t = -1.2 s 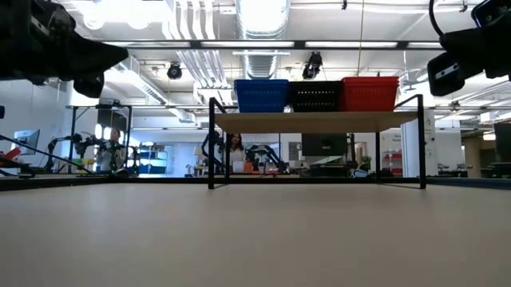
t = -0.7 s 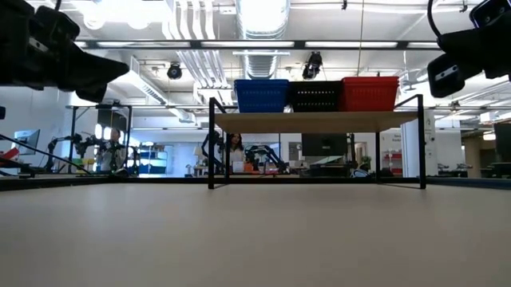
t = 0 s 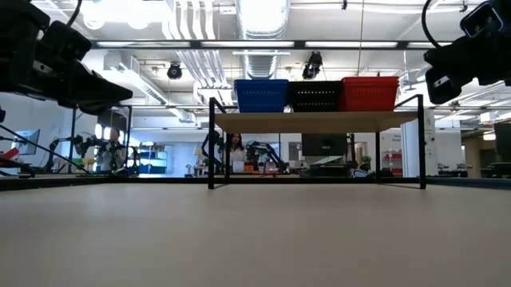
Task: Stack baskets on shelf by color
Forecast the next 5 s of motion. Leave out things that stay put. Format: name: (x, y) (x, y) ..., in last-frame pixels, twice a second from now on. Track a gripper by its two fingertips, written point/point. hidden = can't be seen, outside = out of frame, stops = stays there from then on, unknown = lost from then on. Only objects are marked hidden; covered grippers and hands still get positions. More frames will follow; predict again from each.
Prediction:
robot's left gripper: (127, 98)/(127, 98) (127, 106)/(127, 106) (127, 109)/(127, 109) (123, 62)/(123, 61) (121, 69)/(121, 69) (123, 62)/(123, 61) stops

